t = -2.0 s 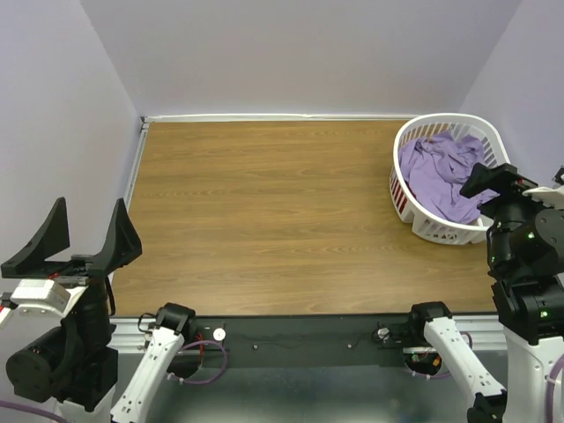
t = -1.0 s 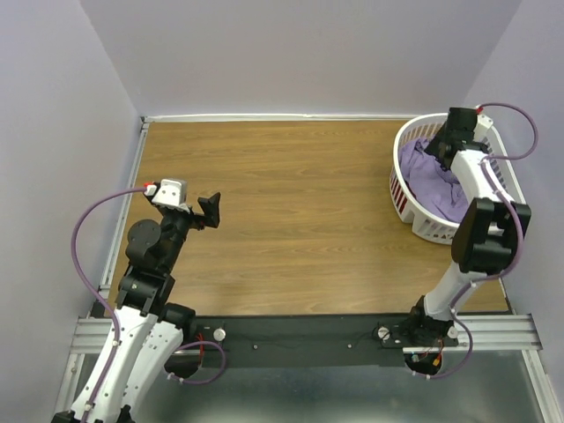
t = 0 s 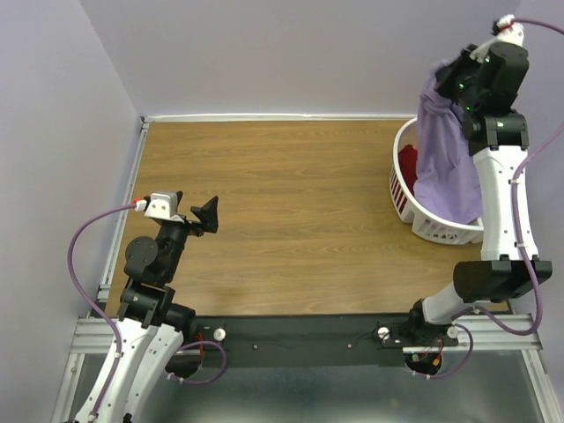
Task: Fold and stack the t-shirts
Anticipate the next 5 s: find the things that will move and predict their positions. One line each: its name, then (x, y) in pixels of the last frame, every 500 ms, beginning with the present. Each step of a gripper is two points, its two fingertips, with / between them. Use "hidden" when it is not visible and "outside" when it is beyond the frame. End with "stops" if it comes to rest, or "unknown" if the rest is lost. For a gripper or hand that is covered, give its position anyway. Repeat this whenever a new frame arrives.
purple t-shirt: (450, 154) (369, 155) (349, 181) (350, 191) (350, 191) (350, 191) (352, 190) (357, 180) (365, 160) (298, 170) (226, 182)
robot's left gripper: (184, 191)/(215, 195) (177, 191)/(210, 196) (174, 193)/(207, 197) (176, 192)/(209, 196) (178, 192)/(211, 196) (177, 192)/(210, 197) (176, 193)/(209, 197) (176, 193)/(209, 197) (176, 192)/(209, 197) (175, 193)/(208, 196) (171, 193)/(204, 196)
robot's right gripper: (439, 71)/(439, 71) (267, 94)/(267, 94) (241, 175)/(258, 171) (335, 174)/(366, 165) (351, 220)/(371, 197) (368, 227)/(379, 203) (378, 207)/(389, 190) (381, 183)/(381, 183) (394, 102)/(394, 102) (315, 83)/(315, 83) (286, 130)/(286, 130)

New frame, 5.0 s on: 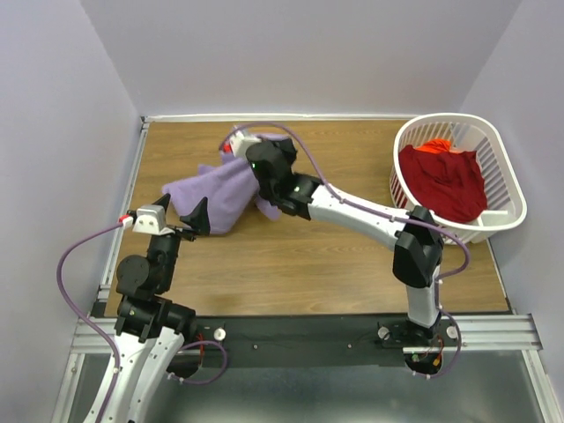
purple t-shirt: (227, 186) (259, 194) (262, 194) (264, 194) (264, 194) (265, 192) (273, 185) (279, 199) (282, 212) (284, 224) (285, 232)
robot's left gripper: (170, 193)/(204, 196) (180, 193)/(211, 194) (201, 206)/(226, 199) (210, 195)/(234, 186) (199, 218)/(222, 208) (204, 219)/(217, 213) (212, 203)/(212, 203) (185, 169)/(185, 169) (183, 213)/(197, 207) (192, 206)/(207, 201) (206, 185)/(211, 184)
robot's right gripper: (288, 138)/(288, 138) (326, 199)/(340, 185) (321, 211)/(339, 202) (329, 189)/(349, 187) (326, 196)/(344, 195) (323, 201)/(338, 200) (330, 171)/(330, 171) (357, 162)/(358, 162) (343, 243)/(360, 240) (331, 217)/(346, 215) (321, 221)/(334, 219)

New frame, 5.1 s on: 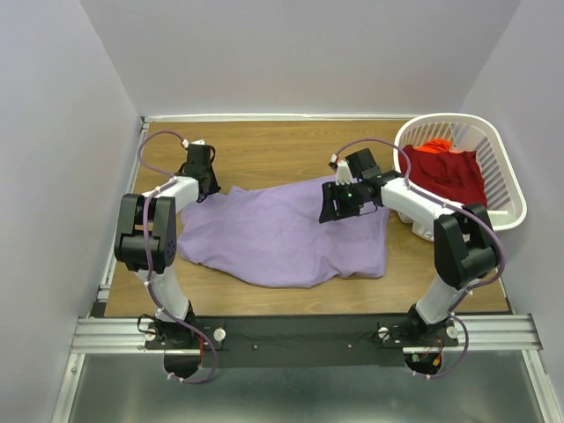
purple t-shirt: (285, 232) (285, 232) (281, 229) (279, 228) (279, 227) (279, 227) (279, 227) (278, 227) (278, 226) (278, 227) (268, 233)
robot's left gripper: (207, 189)/(212, 188) (208, 187)/(212, 186) (205, 168)/(209, 167) (186, 170)/(198, 166) (172, 196)/(189, 190) (176, 182)/(190, 177) (182, 179)/(195, 175) (186, 175)/(193, 174) (190, 175)/(190, 175) (182, 171)/(182, 171) (174, 162)/(174, 162)
robot's right gripper: (320, 221)/(333, 219) (319, 224)/(331, 222) (321, 226)/(333, 224) (323, 227)/(336, 224) (324, 227)/(337, 224) (324, 227)/(338, 224) (325, 228)/(338, 225) (325, 229)/(338, 226) (326, 229)/(339, 225) (327, 218)/(341, 215) (309, 246)/(324, 241)

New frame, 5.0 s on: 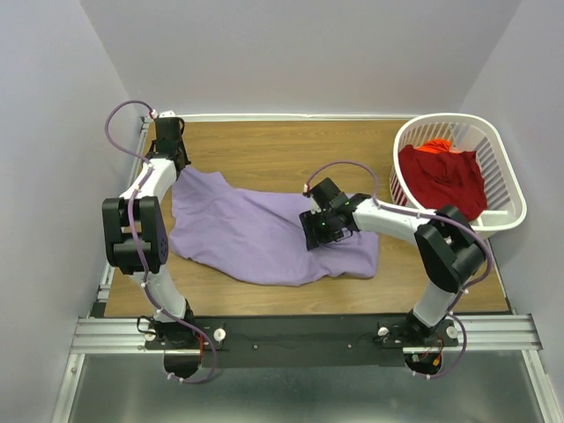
purple t-shirt: (268, 233) (268, 234) (268, 234) (268, 234) (268, 234) (270, 194) (247, 138) (228, 182) (268, 228) (275, 233) (277, 233)
robot's left gripper: (174, 162)/(174, 162) (175, 163)/(175, 163) (175, 163)/(175, 163) (175, 164)/(175, 164) (175, 164)/(175, 164) (157, 116)/(157, 116) (40, 69)/(40, 69) outside (134, 90)/(134, 90) (183, 145)/(183, 145) (183, 137)/(183, 137)
robot's right gripper: (309, 246)/(324, 241) (346, 187)/(360, 183) (354, 195)/(366, 189) (354, 198)/(365, 193) (356, 196)/(356, 196) (366, 136)/(366, 136) (434, 75)/(434, 75) (476, 101)/(476, 101) (394, 139)/(394, 139) (369, 172)/(369, 172) (369, 164)/(369, 164)

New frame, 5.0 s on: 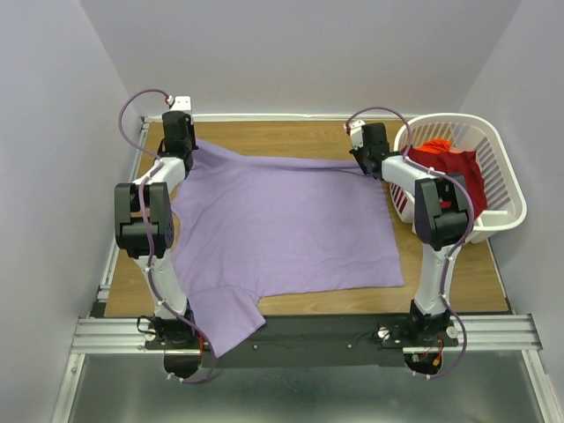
purple t-shirt: (277, 233) (277, 234) (279, 243) stops
robot's left gripper: (183, 137)/(183, 137) (179, 152)/(179, 152) (177, 183)/(177, 183) (180, 203)/(180, 203) (179, 200)/(179, 200) (185, 217)/(185, 217) (189, 220)/(189, 220) (189, 218)/(189, 218) (187, 217)/(187, 217) (170, 214)/(187, 201) (186, 212)/(205, 205)
robot's right gripper: (369, 164)/(369, 164) (373, 163)/(373, 163) (377, 168)/(377, 168) (378, 176)/(378, 176) (377, 180)/(377, 180) (376, 189)/(376, 189) (373, 195)/(377, 193) (354, 187)/(371, 179) (349, 189)/(366, 181) (344, 192)/(360, 184) (301, 200)/(313, 192)

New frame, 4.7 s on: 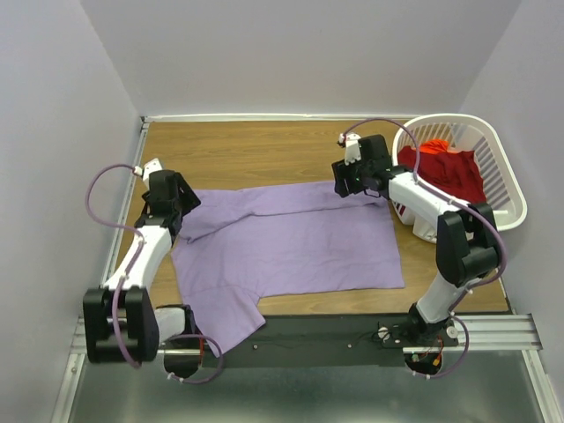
robot's left gripper: (174, 207)/(192, 196) (196, 208)/(218, 202) (220, 199)/(236, 198) (223, 204)/(233, 203) (234, 204)/(234, 204) (252, 226)/(252, 226) (236, 236)/(255, 232) (169, 205)/(192, 194) (168, 202)/(191, 192) stops
robot's right gripper: (335, 190)/(349, 183) (293, 209)/(303, 201) (300, 222)/(310, 214) (301, 223)/(311, 215) (302, 222)/(312, 213) (303, 222)/(313, 213) (295, 224)/(304, 215) (244, 222)/(250, 214) (225, 229)/(231, 222) (220, 236)/(226, 229) (218, 250)/(223, 243)

